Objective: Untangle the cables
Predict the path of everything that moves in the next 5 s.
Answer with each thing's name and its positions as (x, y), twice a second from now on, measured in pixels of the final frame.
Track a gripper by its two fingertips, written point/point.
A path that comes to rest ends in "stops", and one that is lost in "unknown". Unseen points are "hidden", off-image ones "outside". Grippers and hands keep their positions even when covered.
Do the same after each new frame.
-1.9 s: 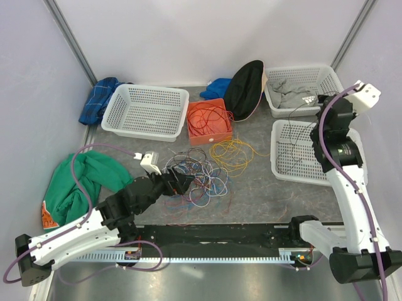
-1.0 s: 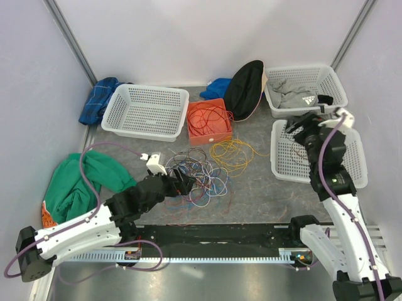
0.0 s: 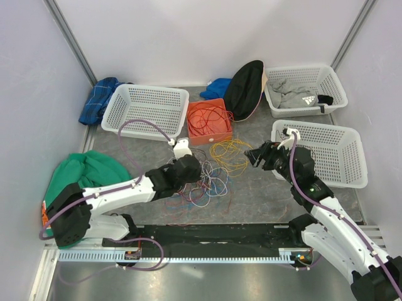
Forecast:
thin brown cable: (193, 166) (192, 152) (196, 149) (197, 149) (197, 144) (200, 144) (217, 142) (224, 141) (229, 141) (236, 138) (269, 131)
robot's left gripper: (199, 169)/(199, 169) (192, 122)/(192, 122) (196, 128)/(196, 128) (196, 131)/(196, 131) (186, 136)/(186, 136) (182, 140)/(182, 140) (160, 152)/(179, 156) (184, 154)/(199, 161) (200, 148)/(214, 155) (193, 151)/(193, 151) (164, 178)/(164, 178)
robot's right gripper: (246, 152)/(258, 152) (231, 149)/(241, 146) (208, 146)/(217, 139) (201, 132)/(208, 128) (209, 126)/(209, 126) (219, 128)/(219, 128) (242, 115)/(242, 115) (241, 114)/(241, 114) (242, 119)/(242, 119) (255, 117)/(255, 117) (292, 103)/(292, 103)

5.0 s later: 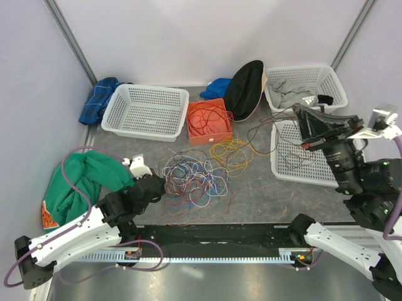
thin brown cable: (272, 130) (272, 131) (264, 139) (250, 143) (247, 148) (240, 149) (226, 146) (219, 135) (219, 136) (224, 131) (290, 118)
robot's left gripper: (164, 180)/(164, 180) (158, 178)/(174, 175) (186, 155)/(199, 162) (209, 135)/(216, 152) (227, 132)/(233, 150) (241, 144)/(241, 144) (219, 133)/(219, 133) (219, 127)/(219, 127) (221, 130)/(221, 130) (193, 137)/(193, 137) (155, 146)/(172, 142)
robot's right gripper: (296, 102)/(296, 102) (300, 101)/(300, 101) (279, 108)/(279, 108) (264, 113)/(264, 113) (255, 117)/(255, 117) (253, 119)/(253, 119) (255, 127)/(266, 121) (230, 142)/(238, 134) (218, 135)/(218, 135) (252, 120)/(252, 120) (318, 96)/(318, 96)

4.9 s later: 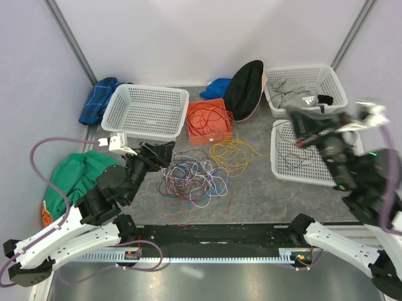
thin brown cable: (286, 117) (311, 119) (297, 97) (291, 118) (294, 137) (295, 147) (295, 154) stops
thin brown cable: (182, 178) (182, 178) (182, 178) (182, 178) (182, 178) (182, 178) (182, 178) (182, 178) (182, 178) (182, 178) (178, 131)
robot's left gripper: (159, 144)/(174, 141) (155, 146)/(172, 143) (159, 156)/(175, 154) (167, 166)/(182, 164) (172, 171)/(187, 169) (173, 174)/(188, 172) (173, 175)/(187, 173) (173, 179)/(190, 175) (166, 181)/(182, 174) (177, 177)/(177, 177) (176, 114)/(176, 114)
robot's right gripper: (288, 105)/(288, 105) (310, 88)/(310, 88) (307, 80)/(307, 80) (318, 88)/(318, 88) (334, 88)/(334, 88) (332, 112)/(332, 112) (298, 122)/(320, 132) (233, 146)/(251, 142) (214, 173)/(230, 165) (219, 164)/(234, 156) (224, 162)/(240, 153)

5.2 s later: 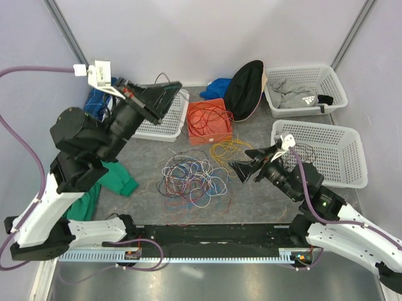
thin brown cable: (176, 107) (231, 111) (278, 133) (300, 146) (297, 157) stops
thin brown cable: (185, 172) (185, 172) (185, 172) (185, 172) (185, 172) (185, 172) (185, 172) (185, 172) (185, 164) (185, 153) (180, 135)
robot's left gripper: (182, 82)/(182, 82) (226, 73)/(226, 73) (289, 84)/(289, 84) (302, 118)/(315, 124) (219, 110)/(239, 111) (168, 173)/(186, 171) (174, 169)/(188, 164) (192, 163)/(202, 158) (194, 152)/(194, 152) (175, 118)/(175, 118) (172, 90)/(172, 90)
robot's right gripper: (229, 161)/(245, 151) (252, 148)/(268, 138) (338, 126)/(351, 126) (323, 130)/(339, 130) (297, 138)/(316, 137) (252, 151)/(271, 147) (236, 155)/(254, 151) (238, 155)/(256, 151) (240, 155)/(258, 151) (237, 156)/(253, 151) (218, 156)/(231, 145)

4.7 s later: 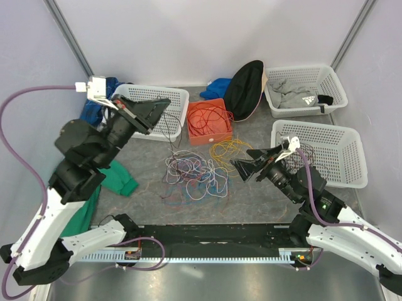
thin brown cable: (175, 140) (183, 132) (182, 132) (177, 116) (189, 126) (212, 143) (217, 145) (219, 145) (218, 136) (248, 103) (271, 97)
tangle of white, blue and pink cables: (195, 177) (195, 177) (195, 178) (198, 176) (229, 177) (226, 183) (227, 185) (227, 186) (224, 188) (219, 192) (216, 194)
robot's left gripper: (169, 98)/(169, 98) (181, 91)/(181, 91) (182, 92)/(182, 92) (165, 99)/(165, 99) (150, 118)/(150, 118) (158, 142)/(172, 148) (189, 157)/(199, 166) (212, 167)/(222, 181) (211, 170)/(211, 170) (190, 200)/(190, 200) (185, 198)/(185, 198)
robot's right gripper: (231, 159)/(246, 151) (197, 162)/(209, 149) (172, 161)/(185, 149) (185, 133)/(185, 133) (241, 80)/(241, 80) (217, 110)/(217, 110) (215, 114)/(215, 114) (213, 117)/(213, 117) (221, 114)/(221, 114) (261, 61)/(261, 61) (284, 53)/(284, 53)

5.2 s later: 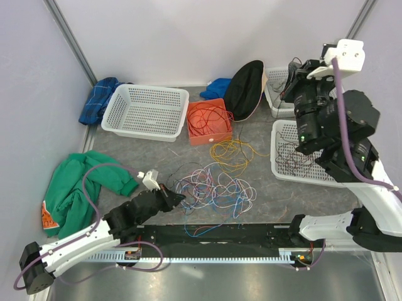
thin brown cable: (267, 113) (294, 141) (291, 145) (291, 148) (289, 151) stops
robot's right gripper: (295, 61)/(295, 61) (330, 72)/(330, 72) (357, 78)/(357, 78) (375, 97)/(375, 97) (332, 137)/(333, 138) (318, 117)/(335, 134) (265, 131)/(284, 139) (270, 134)/(286, 145) (276, 134)/(279, 150) (287, 136)/(286, 145) (283, 141)/(283, 141)

